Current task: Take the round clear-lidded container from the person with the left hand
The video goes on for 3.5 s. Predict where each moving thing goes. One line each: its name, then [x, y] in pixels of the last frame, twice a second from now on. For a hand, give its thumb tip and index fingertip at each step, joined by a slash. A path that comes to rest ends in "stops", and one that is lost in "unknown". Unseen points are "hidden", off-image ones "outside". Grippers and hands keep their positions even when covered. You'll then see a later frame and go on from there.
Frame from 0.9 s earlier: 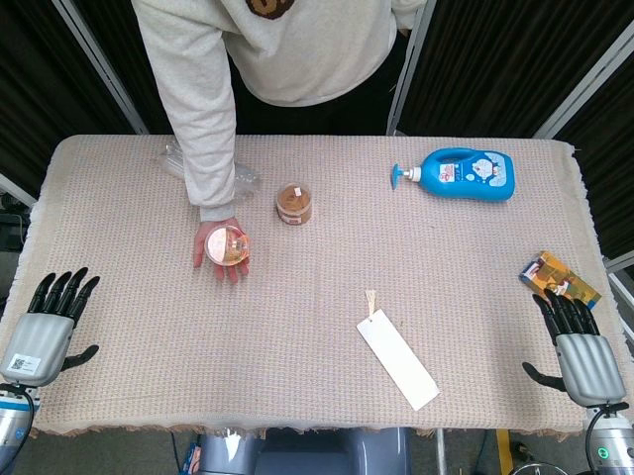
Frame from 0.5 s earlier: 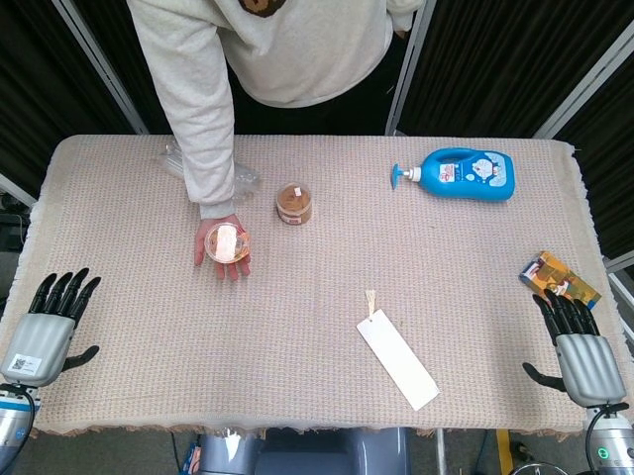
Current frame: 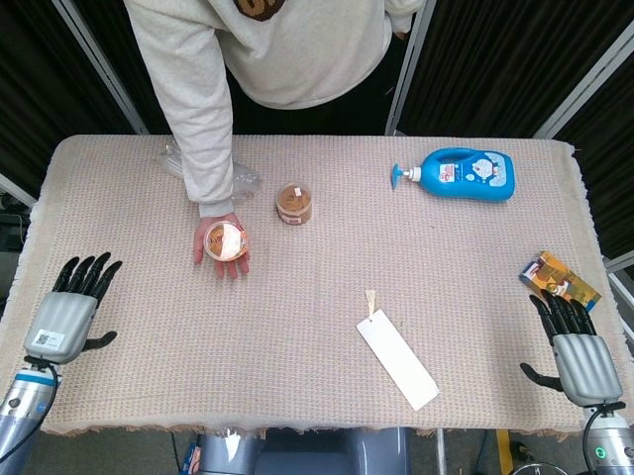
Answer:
round clear-lidded orange container: [226, 241] [224, 241] [227, 243] [232, 244] [240, 246] [226, 268] [196, 308] [196, 321]
left robot hand: [115, 333]/[121, 262] [157, 287]/[166, 219] [195, 272]/[203, 214] [222, 264]/[230, 213] [232, 268]/[243, 217] [216, 293]/[230, 240] [186, 330]/[202, 281] [186, 340]/[204, 295]
right robot hand: [521, 364]/[530, 296] [523, 366]/[533, 297] [526, 367]/[537, 298] [529, 369]/[540, 299] stops
human hand: [197, 262]/[220, 277] [195, 263]/[219, 278] [198, 264]/[221, 279] [201, 264]/[225, 280] [203, 263]/[229, 279] stops

